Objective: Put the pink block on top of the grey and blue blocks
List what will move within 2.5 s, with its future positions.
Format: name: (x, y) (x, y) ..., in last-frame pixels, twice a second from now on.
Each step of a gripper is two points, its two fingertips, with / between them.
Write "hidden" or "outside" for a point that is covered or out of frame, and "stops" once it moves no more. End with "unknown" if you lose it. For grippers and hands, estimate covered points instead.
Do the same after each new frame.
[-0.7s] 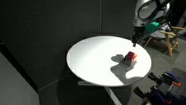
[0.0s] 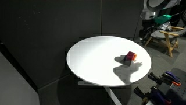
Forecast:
gripper: (148, 39)/(142, 42) (155, 36)/(148, 39) (162, 33)/(155, 35) (166, 29)/(160, 31) (167, 26)/(162, 28) (167, 26)/(162, 28)

